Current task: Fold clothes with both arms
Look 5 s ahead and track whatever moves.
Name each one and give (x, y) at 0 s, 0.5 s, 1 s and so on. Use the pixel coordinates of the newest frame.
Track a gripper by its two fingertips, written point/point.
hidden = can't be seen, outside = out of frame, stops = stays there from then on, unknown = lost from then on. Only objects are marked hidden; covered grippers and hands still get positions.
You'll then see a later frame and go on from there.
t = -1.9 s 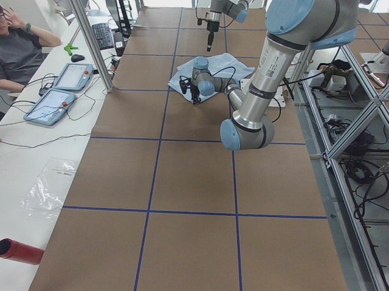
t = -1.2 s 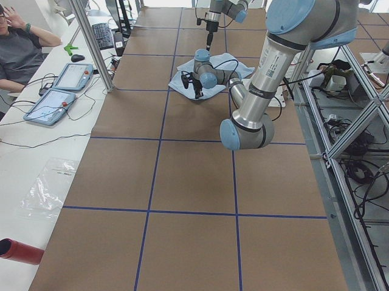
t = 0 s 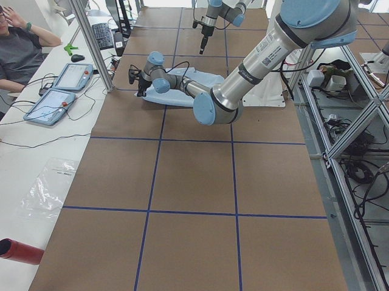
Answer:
robot's left gripper: (139, 96)/(139, 96) (135, 97)/(135, 94) (146, 104)/(146, 91) (179, 106)/(178, 93) (213, 106)/(208, 94) (224, 107)/(219, 97) (224, 109)/(220, 100) (222, 103)/(222, 102) (221, 99)/(221, 99) stops
robot's right gripper: (201, 55)/(203, 51) (200, 55)/(202, 52) (199, 58)/(200, 55) (199, 59)/(201, 55) (199, 59)/(201, 55) (200, 59)/(201, 55) (200, 59)/(202, 55) (200, 59)/(202, 55) (205, 65)/(208, 61) (210, 77)/(214, 71) (210, 83)/(215, 76)

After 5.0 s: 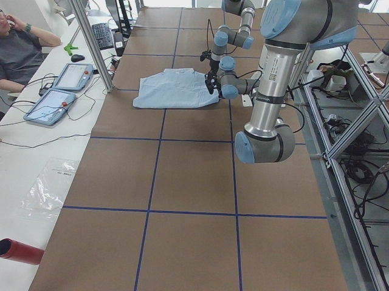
light blue shirt: (177, 90) (177, 90) (177, 90) (177, 90) (177, 90) (177, 90) (179, 89) (182, 88) (184, 87) (190, 88) (193, 89)
robot's left gripper: (220, 97)/(220, 97) (220, 97)/(220, 97) (219, 97)/(219, 97) (219, 97)/(219, 97) (219, 97)/(219, 97) (219, 97)/(219, 97) (219, 97)/(219, 97) (220, 94)/(220, 94) (228, 84)/(228, 84) (237, 77)/(237, 77) (219, 78)/(219, 78)
robot's right gripper: (210, 83)/(215, 76) (211, 83)/(216, 76) (213, 83)/(218, 76) (215, 84)/(220, 77) (216, 84)/(220, 78) (216, 84)/(219, 79) (217, 81)/(217, 81) (216, 78)/(217, 78) (222, 71)/(222, 71) (231, 66)/(231, 66) (211, 68)/(211, 68)

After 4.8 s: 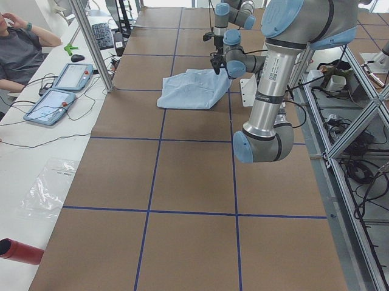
light blue shirt: (194, 89) (189, 89) (183, 90) (181, 89) stops
robot's left gripper: (228, 79)/(228, 78) (200, 78)/(200, 77) (178, 81)/(178, 81) (169, 86)/(169, 85) (167, 90)/(165, 86) (167, 94)/(161, 81) (164, 99)/(158, 86) (159, 108)/(155, 94) (158, 111)/(153, 97) (158, 113)/(153, 99) (149, 121)/(147, 106)
robot's right gripper: (218, 67)/(218, 67) (197, 69)/(197, 68) (180, 67)/(180, 67) (171, 75)/(171, 75) (170, 76)/(170, 76) (165, 75)/(169, 72) (166, 76)/(173, 72) (177, 89)/(179, 82) (166, 94)/(167, 85) (150, 88)/(152, 79) (148, 69)/(149, 60)

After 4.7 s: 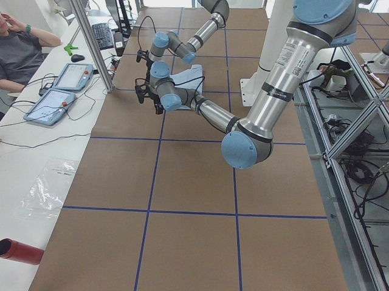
robot's left gripper: (157, 113)/(153, 99) (140, 131)/(141, 115) (124, 165)/(133, 149) (136, 205)/(148, 186) (146, 213)/(156, 192) (159, 204)/(165, 183) stops
robot's right gripper: (147, 84)/(149, 75) (149, 55)/(150, 46) (160, 25)/(158, 17) (180, 12)/(178, 6) (188, 8)/(187, 3) (191, 6)/(191, 1) (196, 3)/outside stops

